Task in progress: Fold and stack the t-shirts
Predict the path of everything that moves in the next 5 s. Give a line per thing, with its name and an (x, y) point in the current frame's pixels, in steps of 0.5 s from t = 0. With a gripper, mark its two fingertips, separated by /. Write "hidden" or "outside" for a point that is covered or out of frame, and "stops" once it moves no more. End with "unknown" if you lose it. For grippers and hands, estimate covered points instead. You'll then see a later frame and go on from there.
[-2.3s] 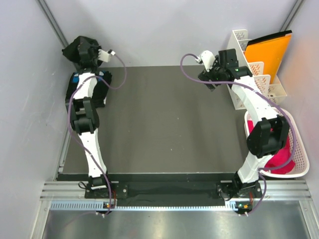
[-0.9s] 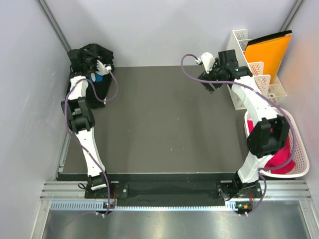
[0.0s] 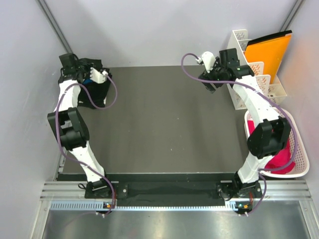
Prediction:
black t-shirt: (91, 76) (89, 82) (89, 83) (89, 80) (90, 80) (91, 81) (106, 74) (116, 59) (93, 57) (83, 55) (86, 54)
robot's left gripper: (85, 61)/(85, 62) (91, 65)/(91, 66) (92, 73)/(92, 73) (87, 75)/(87, 75) (93, 75)/(93, 76) (97, 81)/(97, 82) (114, 66)/(114, 66) (113, 38)/(113, 39) (83, 45)/(83, 46) (91, 37)/(91, 37) (84, 40)/(84, 40)

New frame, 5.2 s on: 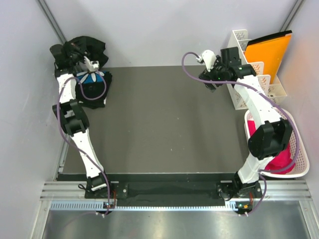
black t-shirt: (86, 53) (90, 68) (86, 78) (88, 84) (89, 92) (90, 99) stops
robot's left gripper: (85, 40)/(85, 40) (86, 56)/(86, 56) (79, 61)/(79, 64) (81, 67)/(81, 72) (82, 70)/(81, 83) (97, 95)/(94, 108) (105, 80)/(106, 94) (82, 83)/(86, 98) (38, 97)/(43, 111) (55, 99)/(61, 114) (93, 95)/(97, 109)
robot's right gripper: (208, 86)/(217, 75) (207, 85)/(217, 74) (207, 85)/(217, 74) (208, 84)/(218, 72) (208, 84)/(218, 72) (208, 85)/(218, 73) (206, 79)/(216, 66) (206, 80)/(217, 66) (208, 85)/(217, 71) (206, 87)/(214, 72) (204, 88)/(214, 72)

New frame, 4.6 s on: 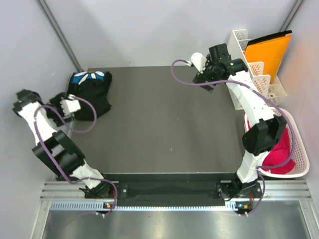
robot's left gripper: (67, 103)/(72, 118) (93, 95)/(98, 109) (95, 111)/(100, 123) (90, 112)/(95, 125) (96, 128)/(98, 140) (92, 126)/(95, 136) (90, 120)/(93, 129) (90, 116)/(93, 125) (89, 111)/(92, 119) (91, 117)/(91, 117) (87, 99)/(87, 99)
robot's right gripper: (206, 87)/(215, 72) (204, 89)/(214, 73) (205, 92)/(214, 76) (208, 94)/(217, 78) (208, 94)/(216, 78) (206, 84)/(215, 68) (206, 83)/(214, 66) (205, 82)/(213, 65) (203, 83)/(211, 66) stops

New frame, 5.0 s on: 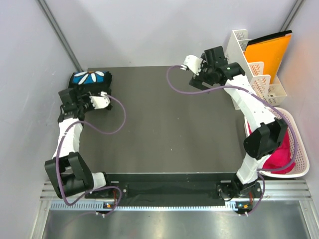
black t-shirt: (90, 97) (97, 94) (98, 96) (98, 95) (98, 95) (94, 92) (97, 84) (95, 68) (91, 52) (85, 65) (88, 75)
robot's left gripper: (87, 98)/(87, 98) (85, 71)/(85, 71) (86, 76)/(86, 76) (88, 71)/(88, 71) (83, 76)/(83, 76) (76, 70)/(76, 70) (89, 67)/(89, 67) (89, 41)/(89, 41) (86, 29)/(86, 29) (77, 45)/(77, 45) (88, 68)/(88, 68)
robot's right gripper: (203, 86)/(211, 69) (204, 88)/(213, 70) (205, 89)/(213, 72) (205, 89)/(213, 72) (205, 89)/(213, 72) (206, 90)/(213, 72) (205, 89)/(213, 71) (204, 91)/(212, 74) (203, 94)/(211, 77) (202, 93)/(210, 75) (202, 88)/(210, 71)

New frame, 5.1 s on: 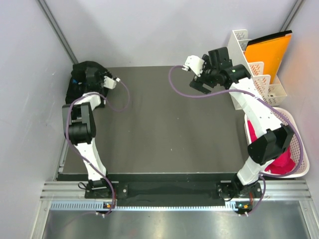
robot's left gripper: (88, 69)/(88, 69) (84, 73)/(84, 73) (85, 83)/(85, 83) (86, 91)/(86, 91) (82, 97)/(85, 108) (86, 92)/(91, 103) (83, 88)/(89, 96) (84, 83)/(84, 83) (90, 92)/(90, 92) (89, 88)/(89, 88) (80, 61)/(99, 69)
robot's right gripper: (202, 88)/(210, 71) (202, 88)/(210, 71) (202, 88)/(210, 71) (202, 87)/(210, 70) (203, 87)/(211, 69) (203, 87)/(211, 69) (203, 87)/(212, 69) (204, 89)/(212, 72) (204, 88)/(212, 71) (204, 90)/(212, 72) (204, 92)/(215, 76)

